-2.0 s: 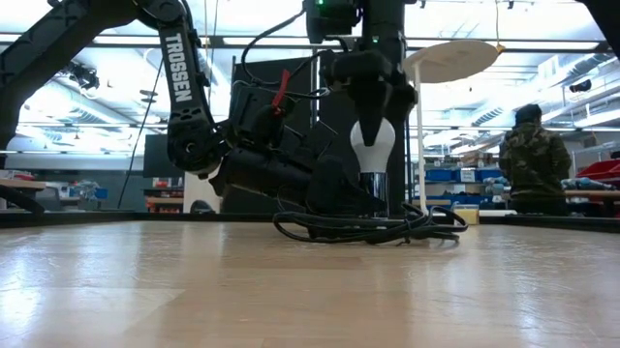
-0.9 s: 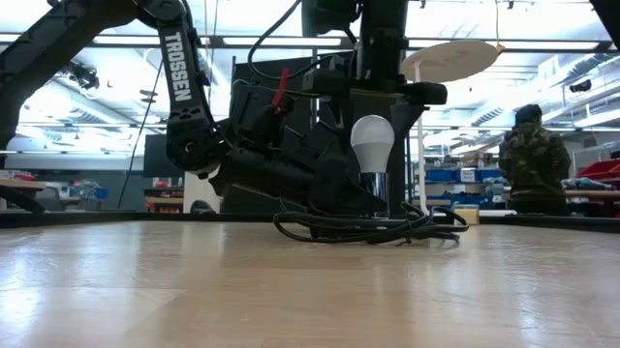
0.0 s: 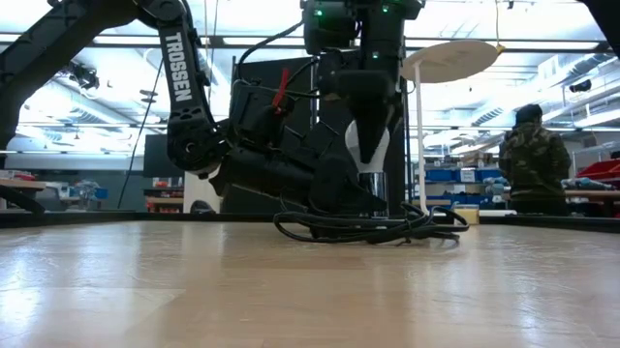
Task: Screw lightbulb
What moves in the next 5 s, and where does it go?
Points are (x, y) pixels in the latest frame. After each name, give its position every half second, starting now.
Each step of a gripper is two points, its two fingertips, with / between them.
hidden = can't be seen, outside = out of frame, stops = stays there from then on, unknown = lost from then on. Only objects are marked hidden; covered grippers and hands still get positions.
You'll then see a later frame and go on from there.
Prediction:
robot's right gripper: (365, 164)/(374, 165) (394, 167)/(362, 163) (401, 158)/(378, 154) (404, 117)/(419, 114) (395, 155)/(422, 159) (369, 159)/(396, 163) (406, 185)/(436, 184) (369, 163)/(394, 166) (410, 195)/(439, 192) (370, 161)/(396, 163) (409, 190)/(439, 188)

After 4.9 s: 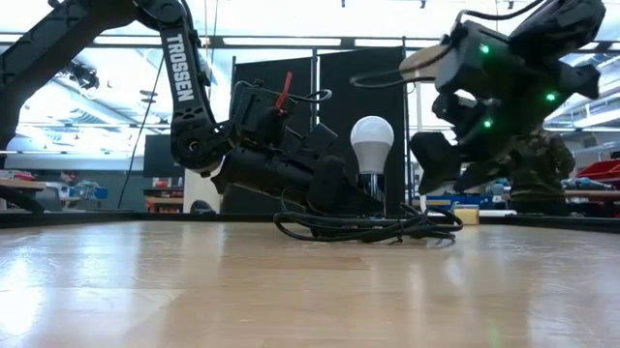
white light bulb: (371, 150) (370, 150) (358, 150) (357, 150) (359, 152) (361, 152) (363, 149) (366, 134) (411, 138) (451, 194) (451, 212)
chrome lamp socket with black cord: (369, 213) (369, 213) (366, 213) (366, 213) (366, 213) (366, 212) (366, 211) (364, 212) (350, 212) (345, 212) (343, 212)
robot's left gripper: (372, 218)/(380, 218) (372, 217)/(380, 216) (368, 218)/(376, 218) (368, 217)/(376, 216) (369, 214)/(377, 213) (372, 209)/(380, 207) (373, 210)/(381, 208) (370, 212)/(378, 209) (352, 197)/(356, 192) (354, 192)/(355, 189) (348, 193)/(348, 193)
robot's right gripper: (422, 192)/(455, 188) (371, 161)/(397, 163) (411, 189)/(444, 188) (370, 157)/(396, 158) (351, 152)/(373, 158) (348, 154)/(369, 163) (348, 156)/(365, 165) (342, 141)/(352, 146) (394, 136)/(406, 142) (445, 208)/(465, 216) (452, 218)/(481, 228)

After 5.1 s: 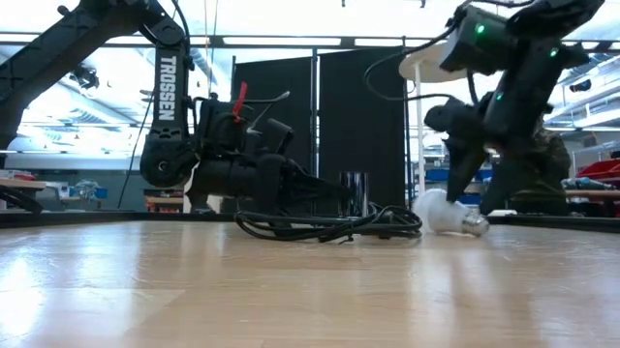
white light bulb: (449, 213) (443, 212) (437, 212) stops
robot's left gripper: (349, 191)/(348, 190) (324, 159)/(324, 155) (284, 146)/(285, 142) (282, 90)/(270, 73) (258, 138)/(251, 127) (227, 152)/(224, 145) (202, 150)/(199, 145) (192, 162)/(189, 160) (184, 166)/(180, 164) (166, 197)/(162, 195) (169, 165)/(164, 162)
robot's right gripper: (450, 204)/(480, 216) (451, 142)/(474, 162) (470, 134)/(472, 147) (465, 110)/(455, 120) (483, 151)/(470, 160) (483, 149)/(469, 159) (479, 125)/(466, 137) (488, 42)/(473, 63) (507, 2)/(488, 27) (507, 22)/(490, 45) (504, 67)/(488, 85)

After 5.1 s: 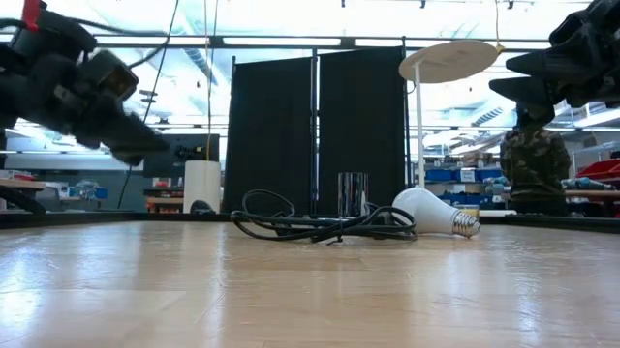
robot's left gripper: (168, 155)/(162, 150) (183, 99)/(178, 92) (174, 96)/(169, 89) (160, 97)/(154, 90) (155, 90)/(148, 83) (151, 87)/(143, 79) stops
robot's right gripper: (505, 66)/(488, 85) (505, 65)/(488, 84) (505, 66)/(489, 84) (509, 66)/(491, 85) (520, 67)/(498, 87) stops

